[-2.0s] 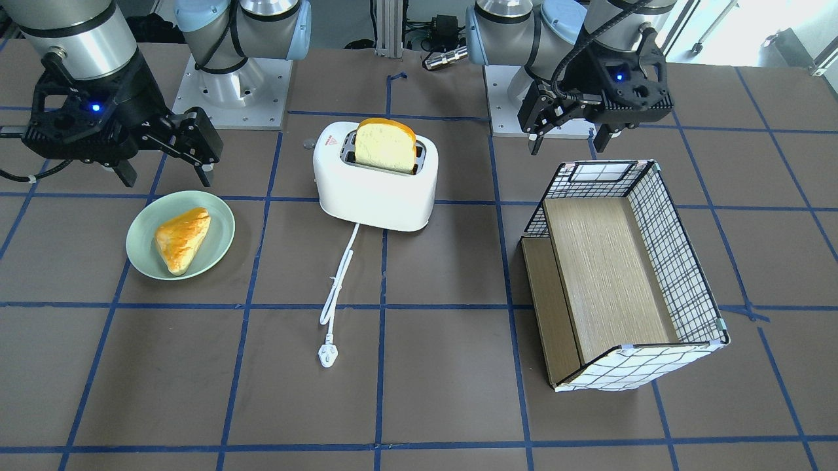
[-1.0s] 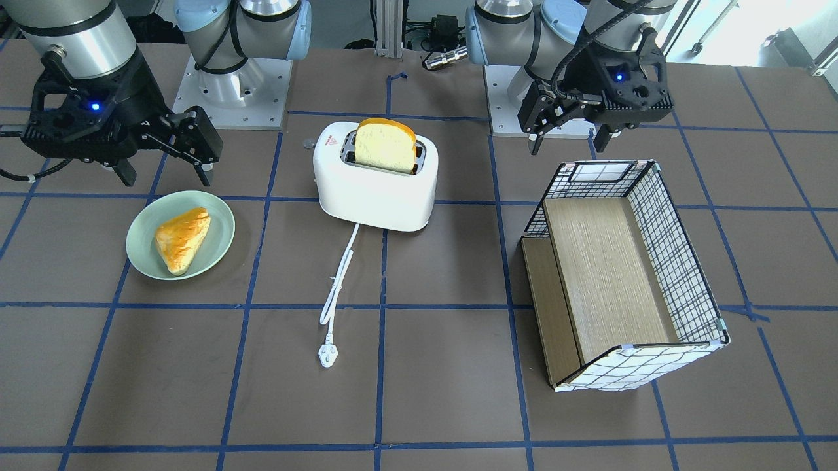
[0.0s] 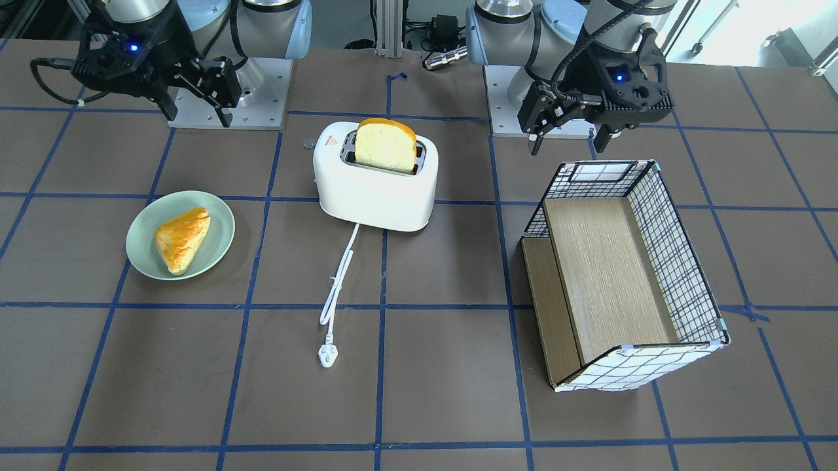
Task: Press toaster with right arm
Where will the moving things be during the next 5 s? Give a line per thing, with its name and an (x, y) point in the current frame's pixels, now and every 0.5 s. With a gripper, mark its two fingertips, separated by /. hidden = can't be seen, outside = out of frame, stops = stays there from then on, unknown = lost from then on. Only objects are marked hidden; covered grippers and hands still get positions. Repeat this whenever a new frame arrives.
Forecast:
robot's right gripper: (229, 126)/(173, 120) (260, 105)/(226, 101) (274, 109)/(274, 109) (296, 115)/(296, 116) (298, 122)/(298, 122) (299, 128)/(299, 128) (305, 137)/(305, 137) (306, 144)/(306, 144) (308, 147)/(308, 147) (309, 147)/(308, 147) (315, 144)/(314, 144)

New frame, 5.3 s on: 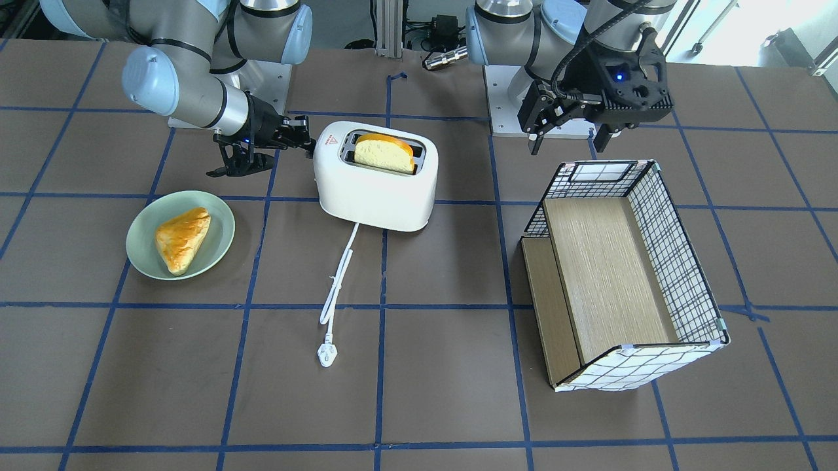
robot's right gripper: (315, 147)/(315, 147) (314, 156)/(314, 156) (315, 160)/(315, 160) (312, 162)/(312, 162) (284, 153)/(284, 153) (230, 130)/(229, 130) (191, 137)/(170, 136) (196, 160)/(121, 157) (207, 193)/(125, 193) (213, 199)/(136, 199) (206, 194)/(130, 192)

